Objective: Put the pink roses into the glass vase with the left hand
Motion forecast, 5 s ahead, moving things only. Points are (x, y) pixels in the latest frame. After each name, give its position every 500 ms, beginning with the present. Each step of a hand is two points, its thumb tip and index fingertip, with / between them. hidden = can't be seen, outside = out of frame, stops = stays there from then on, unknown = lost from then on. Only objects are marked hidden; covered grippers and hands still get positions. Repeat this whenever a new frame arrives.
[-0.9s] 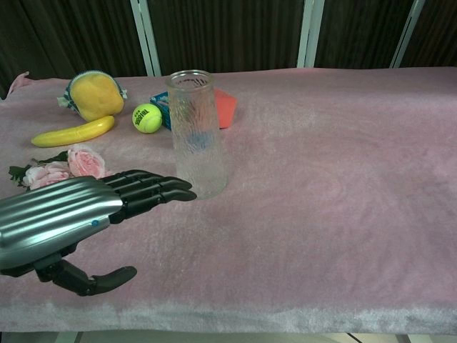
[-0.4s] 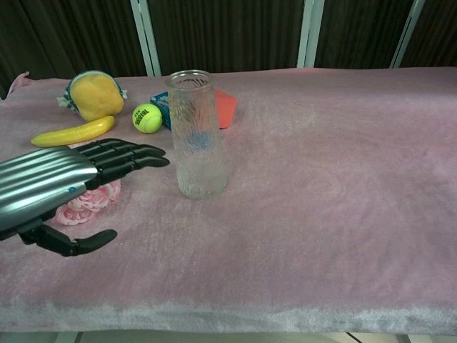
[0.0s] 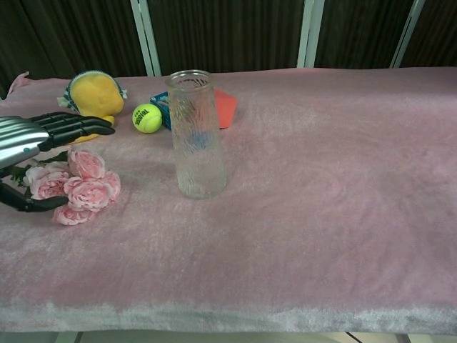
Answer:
pink rose bouquet: (69, 184) (69, 184) (66, 187) (51, 166) (27, 102) (31, 31) (106, 14) (159, 14) (158, 16) (145, 27) (169, 39)
left robot hand: (68, 200)/(114, 131) (62, 213)/(110, 156) (69, 215)/(109, 177) (70, 172)/(79, 150) (71, 146)/(61, 134) outside outside outside outside outside outside

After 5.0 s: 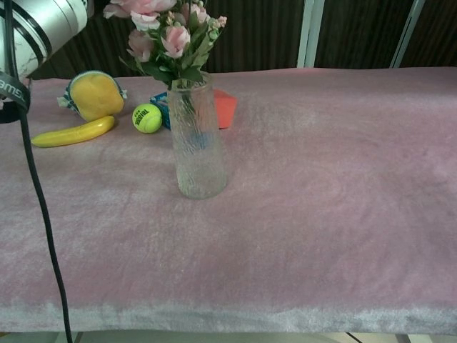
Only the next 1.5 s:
pink rose bouquet: (169, 39) (183, 43) (192, 47) (193, 47)

